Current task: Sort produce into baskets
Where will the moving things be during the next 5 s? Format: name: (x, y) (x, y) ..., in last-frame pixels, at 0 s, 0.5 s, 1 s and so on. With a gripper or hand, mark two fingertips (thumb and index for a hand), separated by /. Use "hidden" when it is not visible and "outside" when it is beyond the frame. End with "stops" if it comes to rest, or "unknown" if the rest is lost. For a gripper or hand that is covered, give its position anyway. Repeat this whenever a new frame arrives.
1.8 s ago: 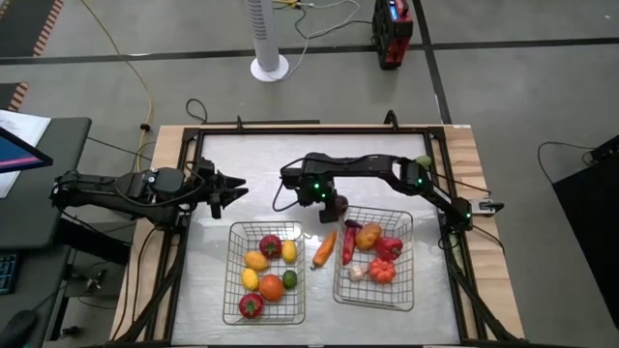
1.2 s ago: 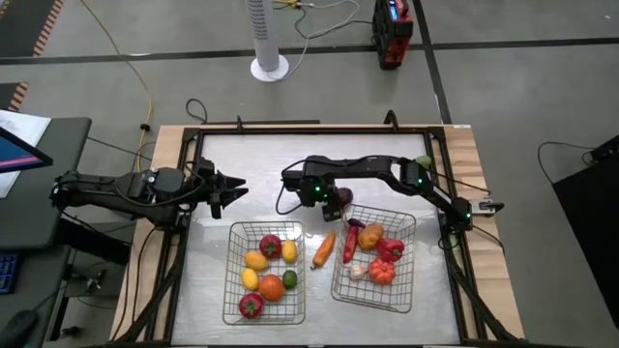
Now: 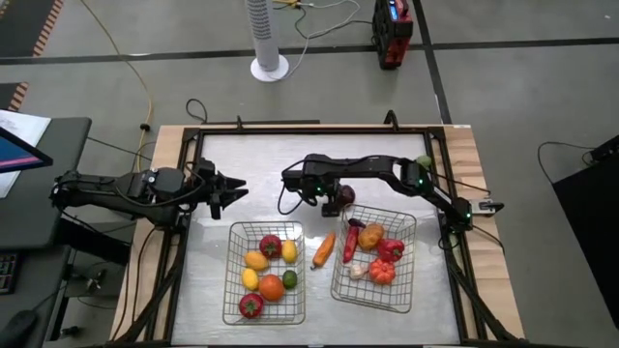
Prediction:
dark purple fruit: (345, 195) hidden hidden hidden hidden hidden hidden (317, 183) (320, 181) (331, 180) (343, 178)
robot's right gripper: (339, 203)/(339, 181) (334, 199)/(345, 179) (333, 197)/(351, 183) (330, 205)/(349, 195) (321, 202)/(339, 192) (316, 198)/(331, 184) (321, 195)/(329, 176) (324, 191)/(323, 170) (318, 195)/(314, 174) (320, 196)/(317, 176) (323, 172)/(331, 154)

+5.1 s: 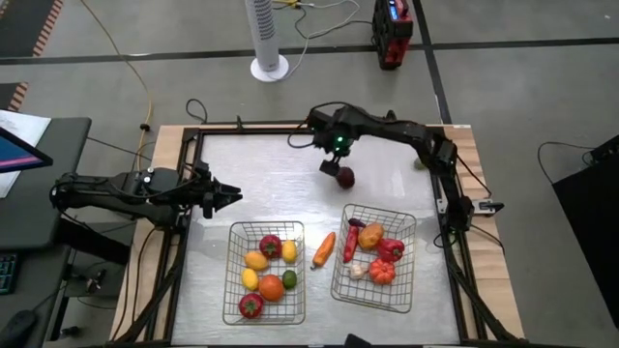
dark purple fruit: (345, 178) (346, 178) (347, 178) (347, 178) (346, 178) (337, 177) (323, 186) (299, 218) (294, 237) (289, 253) (280, 264)
robot's right gripper: (329, 170)/(339, 153) (337, 170)/(349, 153) (332, 168)/(346, 151) (347, 179)/(363, 164) (340, 185)/(353, 170) (335, 184)/(345, 168) (320, 191)/(326, 175) (298, 228)/(297, 206) (295, 250)/(295, 226) (289, 245)/(287, 219) (318, 247)/(314, 222)

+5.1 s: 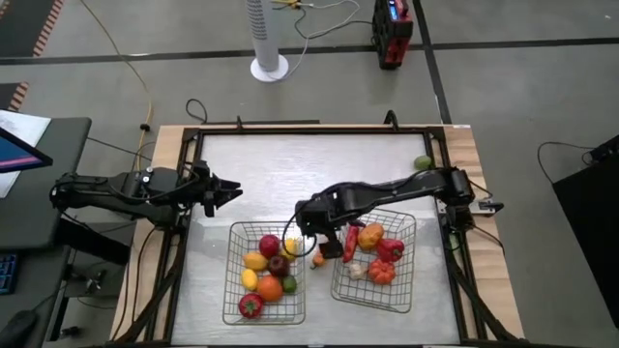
orange carrot: (324, 249) (324, 248) (324, 247) (322, 246) (318, 245) (320, 244) (319, 246) (320, 245) (322, 241) (327, 234) (342, 221)
wire basket of vegetables: (374, 257) (375, 258) (376, 258) (378, 258) (388, 259) (399, 259) stops
robot's right gripper: (320, 248)/(316, 223) (321, 259)/(322, 236) (324, 256)/(324, 234) (320, 253)/(322, 230) (333, 253)/(336, 230) (326, 245)/(328, 222) (319, 253)/(320, 230) (319, 244)/(319, 229) (321, 239)/(320, 230) (326, 231)/(325, 222) (346, 221)/(346, 211)

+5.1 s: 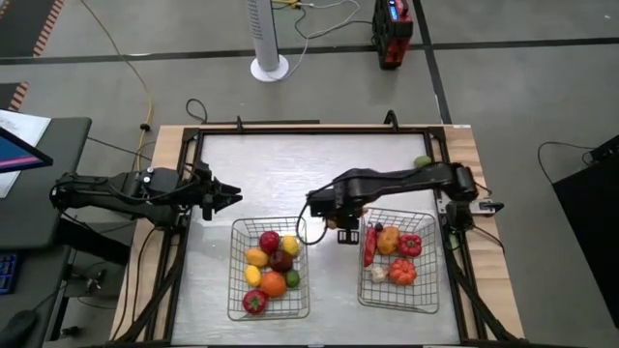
orange carrot: (345, 218) (378, 220) (380, 225) (382, 229) stops
light green oval fruit: (423, 162) (423, 162) hidden hidden hidden hidden (423, 162) (421, 163) (413, 165) (405, 168) hidden
robot's left gripper: (241, 191)/(242, 197) (241, 191)/(242, 197) (241, 190)/(242, 197) (240, 186)/(242, 192) (238, 179)/(242, 184) (235, 171)/(239, 176) stops
robot's right gripper: (348, 221)/(348, 211) (378, 220)/(382, 211) (391, 230)/(401, 215) (387, 189)/(404, 181) (408, 175)/(425, 167) (415, 181)/(425, 164) (414, 169)/(421, 154) (418, 168)/(424, 153) (423, 172)/(426, 158) (415, 174)/(418, 165) (355, 197)/(356, 188)

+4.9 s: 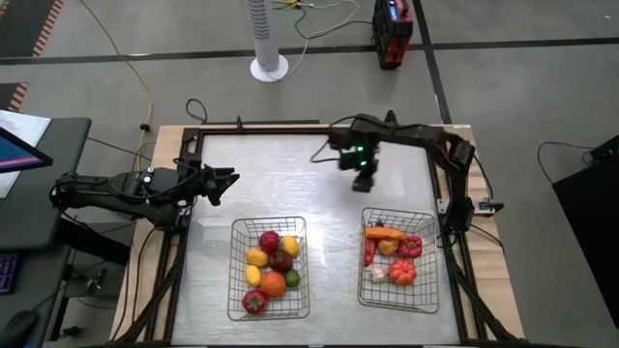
light green oval fruit: hidden (298, 237) (290, 233) (283, 232) stops
robot's left gripper: (234, 170)/(239, 175) (238, 177)/(241, 183) (239, 175)/(241, 181) (225, 178)/(226, 186) (222, 183)/(222, 190) (228, 188)/(229, 194) (216, 171)/(221, 175) (222, 183)/(227, 191) (224, 190)/(228, 198) stops
robot's right gripper: (371, 188)/(373, 179) (314, 237)/(312, 225) (285, 238)/(286, 224) (289, 231)/(293, 214) (314, 211)/(320, 197) (345, 194)/(350, 186) (377, 193)/(377, 185) (397, 198)/(391, 186) (414, 192)/(407, 178) (403, 197)/(396, 185) (387, 212)/(386, 195)

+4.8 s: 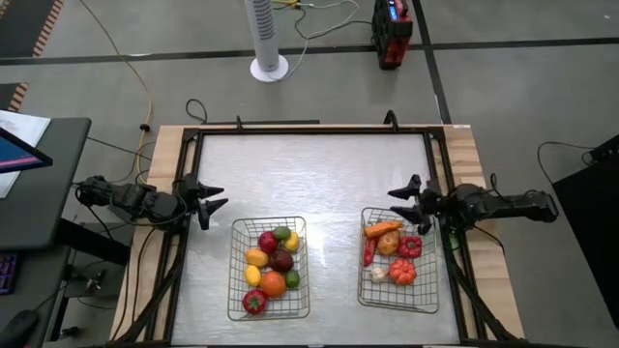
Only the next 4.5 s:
human hand: outside outside outside outside (29, 313)/(51, 301) (26, 312)/(47, 299) (23, 312)/(41, 308) (20, 313)/(36, 315) (18, 315)/(33, 316) (16, 316)/(31, 317)

